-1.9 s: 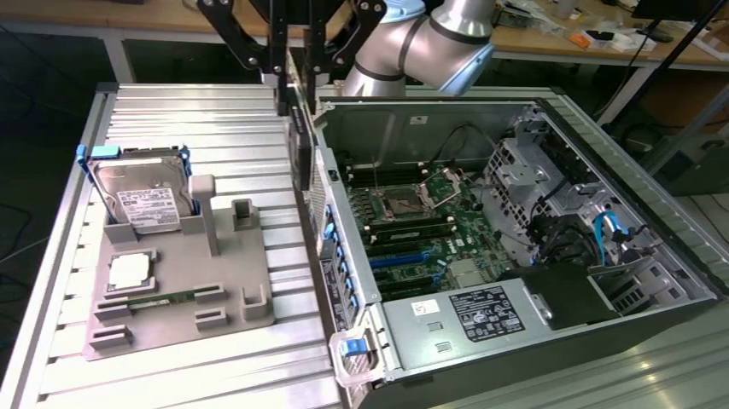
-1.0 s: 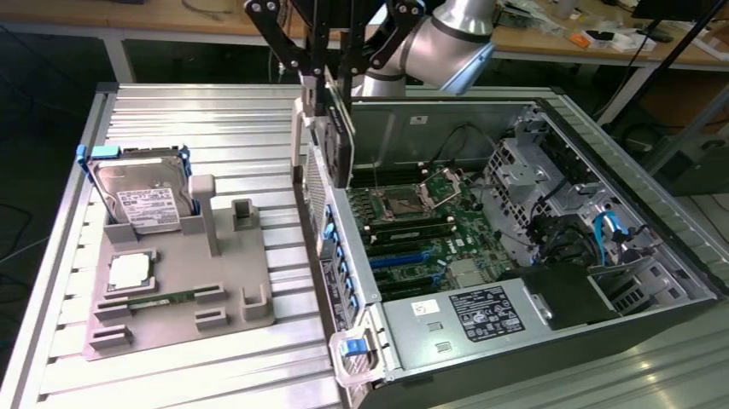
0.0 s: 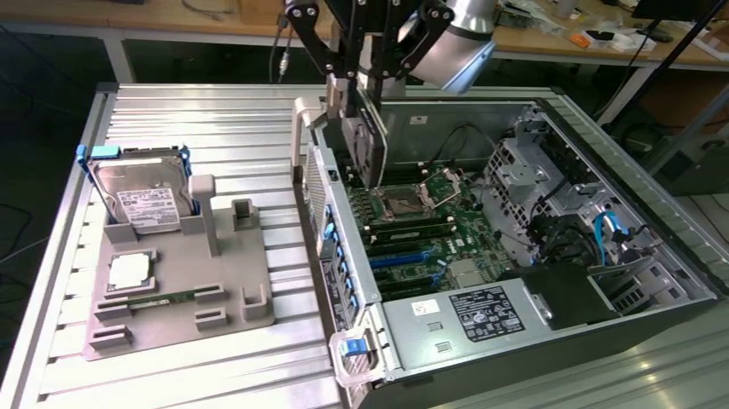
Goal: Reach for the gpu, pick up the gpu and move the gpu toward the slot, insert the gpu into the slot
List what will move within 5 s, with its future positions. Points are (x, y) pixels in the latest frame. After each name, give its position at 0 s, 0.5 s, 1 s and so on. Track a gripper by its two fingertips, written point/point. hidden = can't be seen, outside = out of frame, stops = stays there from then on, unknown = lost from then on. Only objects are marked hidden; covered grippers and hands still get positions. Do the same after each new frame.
graphics card: (363, 127) (384, 127) (404, 126) (423, 127) (442, 127) (460, 128) (477, 128) (492, 128) stops
black two-finger gripper: (352, 116)/(370, 114) (375, 117)/(392, 114) (396, 118)/(413, 114) (417, 119)/(433, 114) (436, 121)/(452, 115) (453, 121)/(469, 116) (470, 122)/(485, 117) (486, 123)/(501, 119) (489, 124)/(503, 119) (488, 122)/(503, 118) (488, 118)/(501, 114)

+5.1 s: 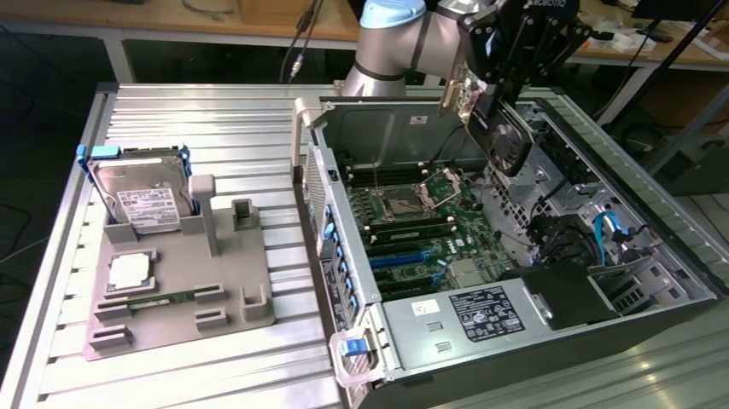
graphics card: (491, 124) (492, 124) (493, 123) (493, 123) (494, 123) (492, 123) (489, 124) (485, 125) (481, 126) (477, 127) (475, 130)
black two-finger gripper: (487, 117)/(501, 114) (489, 117)/(502, 113) (490, 116)/(502, 113) (491, 116)/(503, 112) (492, 116)/(503, 111) (491, 117)/(501, 112) (489, 118)/(498, 113) (487, 120)/(495, 114) (485, 122)/(492, 116) (482, 124)/(489, 118) (481, 129)/(488, 122)

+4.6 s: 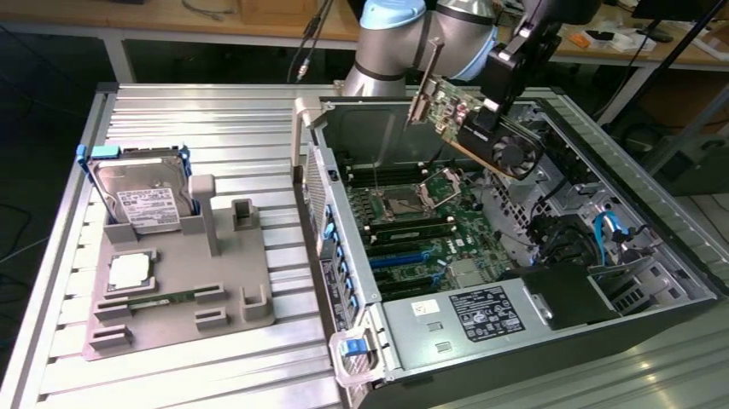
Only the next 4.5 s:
graphics card: (476, 127) (475, 131) (473, 135) (472, 139) (471, 143) (469, 147) (467, 151) (466, 155) (466, 159) (465, 162)
black two-finger gripper: (482, 125)/(489, 118) (481, 130)/(488, 122) (481, 135)/(488, 127) (482, 139)/(488, 131) (483, 143)/(488, 135) (484, 148)/(489, 140) (485, 152)/(489, 144) (487, 156)/(489, 148) (488, 159)/(490, 151) (490, 162)/(491, 154)

